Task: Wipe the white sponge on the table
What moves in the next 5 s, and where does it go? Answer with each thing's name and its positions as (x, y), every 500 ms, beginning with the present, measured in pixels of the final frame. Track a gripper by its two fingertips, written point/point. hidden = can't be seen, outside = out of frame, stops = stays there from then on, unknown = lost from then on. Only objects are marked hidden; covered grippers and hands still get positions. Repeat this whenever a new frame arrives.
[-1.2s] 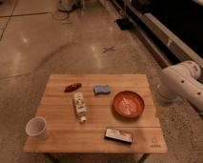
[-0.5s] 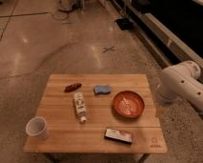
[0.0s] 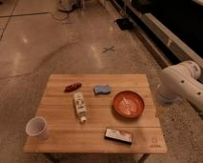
robot's right gripper: (157, 117)/(152, 98) (157, 117)/(152, 98) (157, 117)/(152, 98) (147, 113)/(142, 96) (128, 104)/(122, 89) (117, 99)/(111, 85) (107, 97)/(101, 84) (101, 96)/(96, 85) (103, 93)/(99, 82) (106, 95)/(102, 84) (104, 92)/(102, 87)

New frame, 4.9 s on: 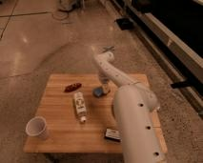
blue sponge: (101, 91) (102, 90) (112, 91) (116, 97) (106, 105) (98, 105) (96, 100) (97, 93) (103, 89) (110, 89) (112, 94)
red bowl: hidden hidden (129, 106) (131, 111) (133, 115) (133, 115) hidden hidden hidden hidden (133, 115)
robot's right gripper: (104, 93)/(102, 87) (106, 89)/(106, 88) (116, 90)/(116, 89) (119, 96)/(118, 95) (108, 103)/(107, 102) (99, 101)/(99, 101) (98, 97)/(97, 96) (99, 91)/(98, 90) (107, 86)/(107, 85) (117, 87)/(117, 86) (117, 92)/(117, 92)

